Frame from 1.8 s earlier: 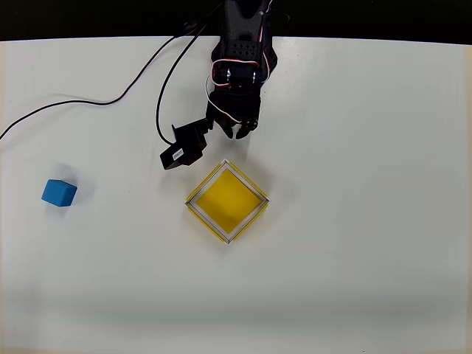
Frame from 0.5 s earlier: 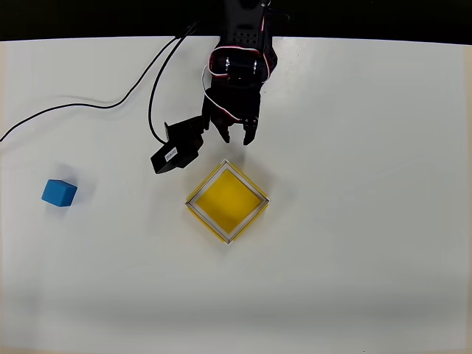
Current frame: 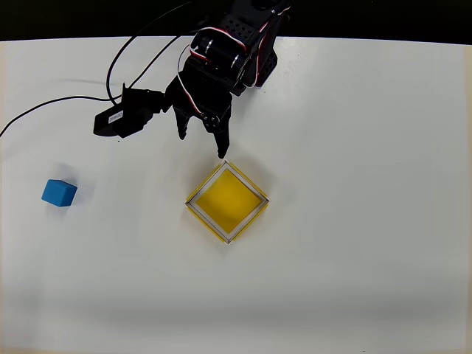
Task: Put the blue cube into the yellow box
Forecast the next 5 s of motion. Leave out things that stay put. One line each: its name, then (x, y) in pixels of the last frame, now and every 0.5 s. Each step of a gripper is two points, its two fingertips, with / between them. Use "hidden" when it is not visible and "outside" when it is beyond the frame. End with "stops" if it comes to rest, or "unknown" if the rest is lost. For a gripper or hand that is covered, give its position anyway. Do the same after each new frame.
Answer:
gripper: (185, 140)/(217, 158) (123, 141)/(148, 171) (81, 141)/(104, 181) (55, 147)/(74, 188) (38, 156)/(55, 197) (35, 172)/(53, 212) (35, 182)/(54, 222) (39, 188)/(59, 225) (40, 190)/(54, 218) (41, 194)/(51, 211) (43, 197)/(53, 214)

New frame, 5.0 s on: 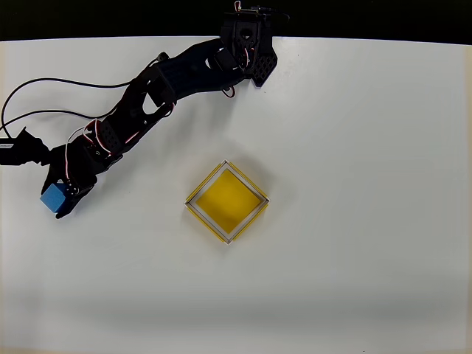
blue cube: (56, 198) (111, 226) (159, 247) (178, 234) (197, 221) (221, 208) (234, 201) stops
gripper: (43, 197)/(53, 214) (76, 245)/(93, 261) (158, 258)/(181, 269) (203, 224)/(226, 233) (205, 211)/(226, 220) (203, 211)/(223, 221) (204, 211)/(229, 223) (222, 196)/(234, 199) (235, 156)/(235, 156) (232, 138)/(232, 138) (231, 137)/(231, 137)

